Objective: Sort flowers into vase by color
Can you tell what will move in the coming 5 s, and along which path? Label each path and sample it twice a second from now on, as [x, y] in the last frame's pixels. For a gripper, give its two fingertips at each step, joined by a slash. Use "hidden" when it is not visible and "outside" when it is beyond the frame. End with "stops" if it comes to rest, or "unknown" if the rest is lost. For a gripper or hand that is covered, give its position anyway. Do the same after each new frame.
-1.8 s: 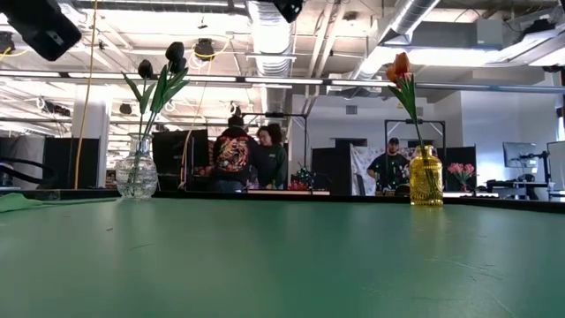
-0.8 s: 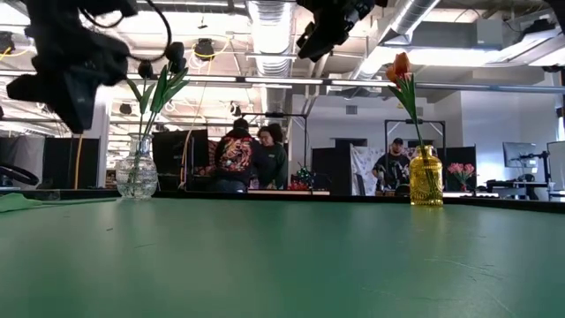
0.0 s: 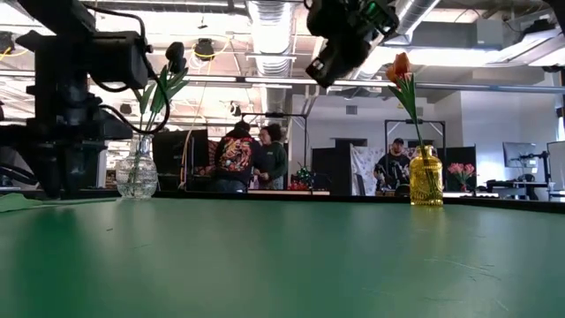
red tulip with green stem: [25, 203] [24, 203] [23, 203] [57, 160] [108, 92] [150, 23] hidden hidden hidden hidden hidden
robot's left gripper: [55, 197]/[71, 197] [39, 212]/[54, 213] [53, 206]/[53, 206] [101, 175]/[101, 175] [177, 86]/[177, 86] [219, 7]/[219, 7] outside outside outside outside outside
robot's right gripper: [329, 79]/[328, 80] [319, 61]/[318, 62] [287, 15]/[286, 16] [288, 11]/[288, 12] [286, 6]/[285, 7] outside outside outside outside outside outside

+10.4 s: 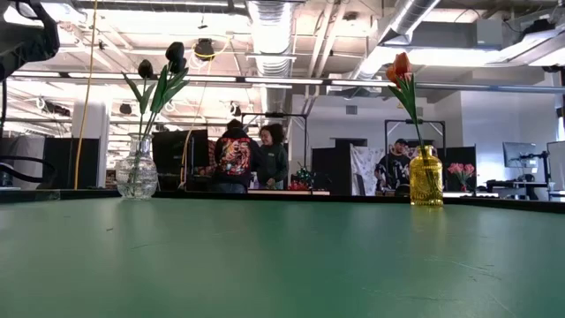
robot's left gripper: outside outside outside outside outside outside outside outside [146, 6]/outside [174, 4]/outside [175, 16]/[173, 9]
robot's right gripper: outside outside outside outside outside outside outside outside outside/[277, 4] [303, 16]/[301, 33] [315, 48]/[315, 49]

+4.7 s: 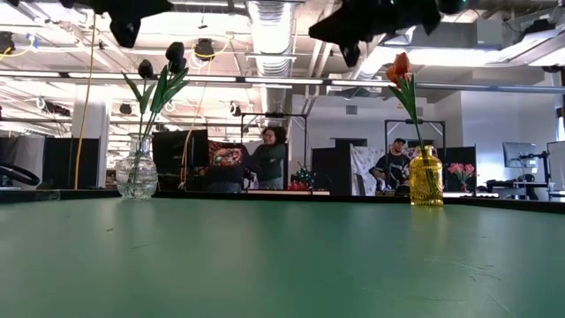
robot's left gripper: [173, 8]/[171, 0] [174, 25]/[172, 18] [164, 49]/[163, 42] [164, 43]/[163, 36] [164, 46]/[164, 39] [165, 47]/[164, 40] [165, 45]/[164, 38] [164, 55]/[162, 48] [161, 79]/[160, 74] [150, 80]/[150, 80] [153, 87]/[153, 87]
robot's right gripper: [310, 30]/[310, 34] [322, 55]/[322, 55] [356, 61]/[355, 61] [398, 73]/[398, 73] [421, 67]/[420, 67] [421, 92]/[421, 92] [421, 99]/[421, 99] [421, 99]/[421, 100] [426, 103]/[426, 103] [437, 101]/[436, 101] [436, 105]/[436, 106]

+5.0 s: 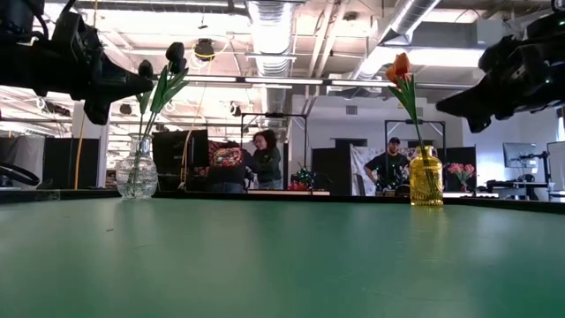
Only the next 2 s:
robot's right gripper: [436, 105]/[436, 106] [439, 116]/[438, 117] stops

